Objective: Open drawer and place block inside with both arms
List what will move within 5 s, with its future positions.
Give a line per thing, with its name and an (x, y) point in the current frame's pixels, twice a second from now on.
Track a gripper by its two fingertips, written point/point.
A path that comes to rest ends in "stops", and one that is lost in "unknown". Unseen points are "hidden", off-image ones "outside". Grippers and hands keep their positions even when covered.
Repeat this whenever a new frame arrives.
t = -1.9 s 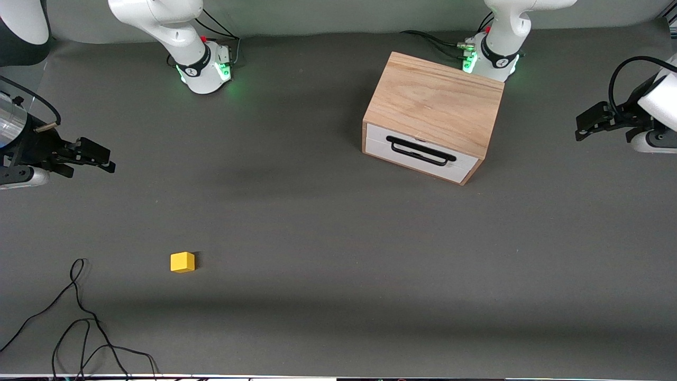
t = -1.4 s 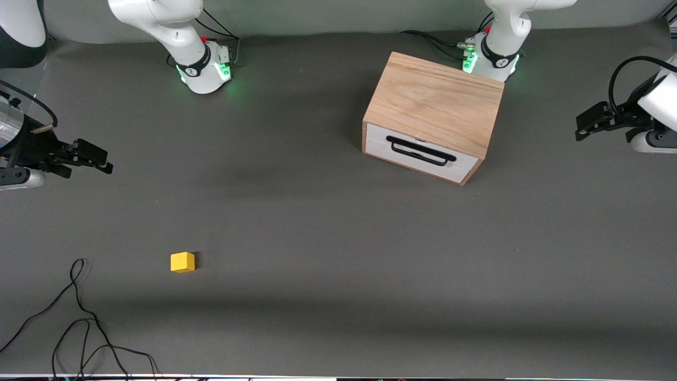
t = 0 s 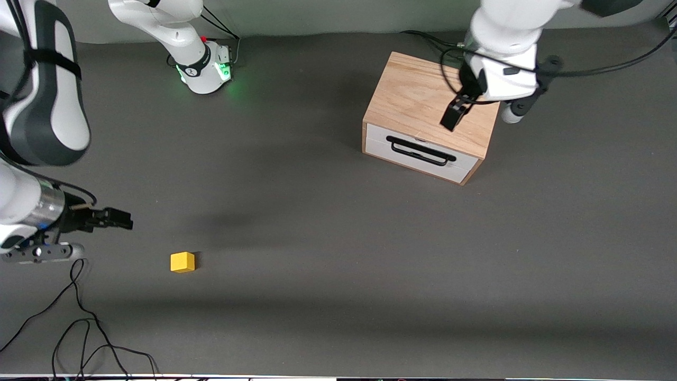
wooden drawer with white front: (428, 125) (428, 125) (428, 125) (428, 125) (428, 125) (428, 125) (428, 125) (428, 127) (425, 137) (421, 149) (418, 155)
robot's left gripper: (449, 129)/(473, 98) (431, 148)/(439, 111) (422, 166)/(431, 131) (420, 176)/(429, 145) (415, 180)/(424, 151) (412, 181)/(421, 153) (411, 184)/(420, 156) (410, 187)/(419, 159) (404, 201)/(414, 173) (399, 218)/(408, 190) (397, 221)/(407, 193)
robot's right gripper: (94, 229)/(130, 227) (94, 240)/(130, 237) (86, 247)/(126, 241) (100, 247)/(139, 240) (101, 247)/(139, 240) (102, 247)/(141, 240) (102, 247)/(141, 240) (106, 246)/(144, 239) (110, 243)/(146, 237) (129, 255)/(162, 250) (143, 266)/(175, 261)

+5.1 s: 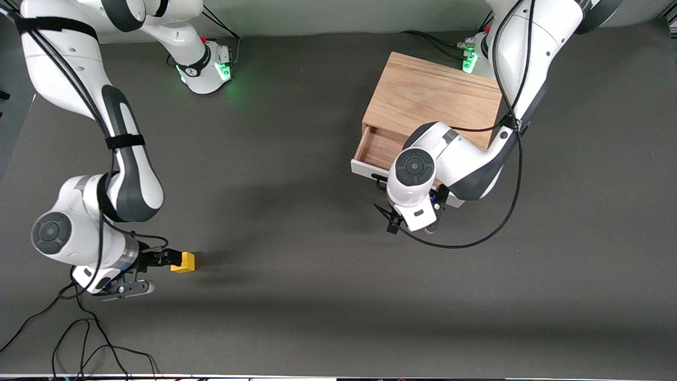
yellow block: (183, 262) (183, 262) (183, 262) (183, 262) (183, 262) (196, 251) (251, 205) (341, 164) hidden hidden hidden
wooden drawer with white front: (418, 156) (415, 167) (413, 176) stops
robot's left gripper: (395, 224)/(405, 196) (391, 238)/(401, 210) (388, 245)/(398, 217) (389, 261)/(398, 231) (446, 247)/(455, 212) (533, 193)/(558, 162) (568, 158)/(608, 144) (581, 144)/(626, 141) (585, 152)/(632, 149) stops
robot's right gripper: (147, 268)/(178, 263) (161, 269)/(191, 264) (167, 267)/(195, 263) (171, 266)/(196, 262) (176, 271)/(192, 268) (177, 259)/(195, 258) (225, 209)/(247, 211) (327, 169)/(349, 171) (371, 170)/(390, 173) (378, 168)/(395, 173) (380, 167)/(398, 172)

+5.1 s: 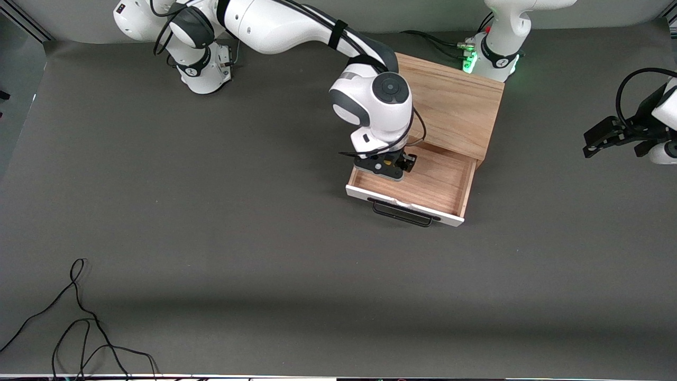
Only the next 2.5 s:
robot's right gripper: (379, 166)/(399, 172) (378, 164)/(408, 173) (316, 184)/(352, 192) (182, 216)/(219, 223) (105, 202)/(141, 210) (83, 177)/(119, 181)

